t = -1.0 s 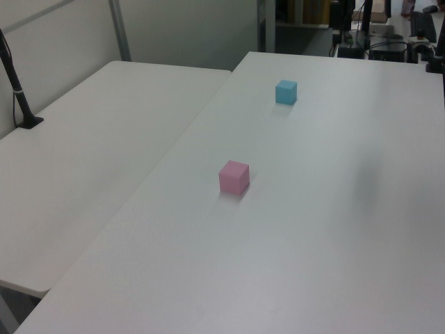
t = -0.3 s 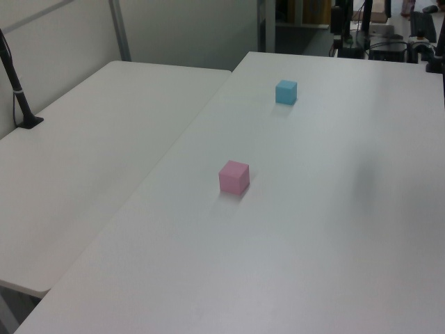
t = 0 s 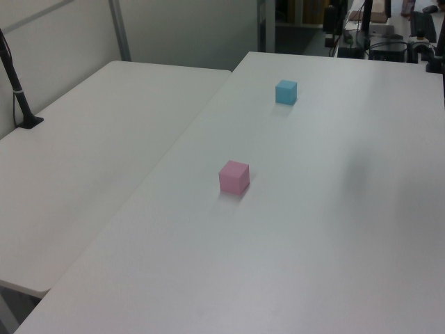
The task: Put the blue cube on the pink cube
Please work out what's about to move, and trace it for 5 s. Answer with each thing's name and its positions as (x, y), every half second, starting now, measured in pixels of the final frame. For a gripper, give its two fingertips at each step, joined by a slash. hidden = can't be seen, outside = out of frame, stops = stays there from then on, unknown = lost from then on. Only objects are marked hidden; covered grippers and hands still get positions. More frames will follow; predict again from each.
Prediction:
blue cube: (286, 93) (286, 93) (286, 93) (287, 93) (286, 88) (278, 62) (264, 66) (251, 101) (243, 146) (233, 155) (221, 148)
gripper: (337, 37)/(328, 48) (314, 54)/(303, 65) (303, 63)/(291, 75) (295, 83)/(282, 95) (289, 89)/(280, 97) (280, 58)/(271, 65) (264, 65)/(256, 70) (252, 100)/(243, 106) (244, 157)/(233, 166) (237, 157)/(225, 165) (224, 147)/(212, 155)

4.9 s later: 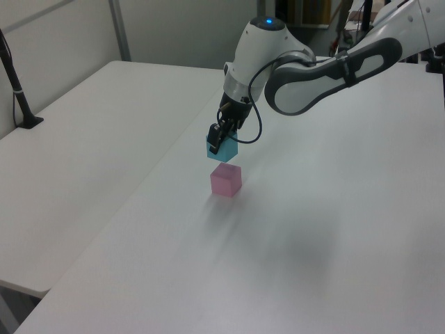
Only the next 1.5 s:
blue cube: (222, 146) (220, 153) (220, 160) (220, 161)
gripper: (225, 145)/(213, 153) (222, 152)/(211, 162) stops

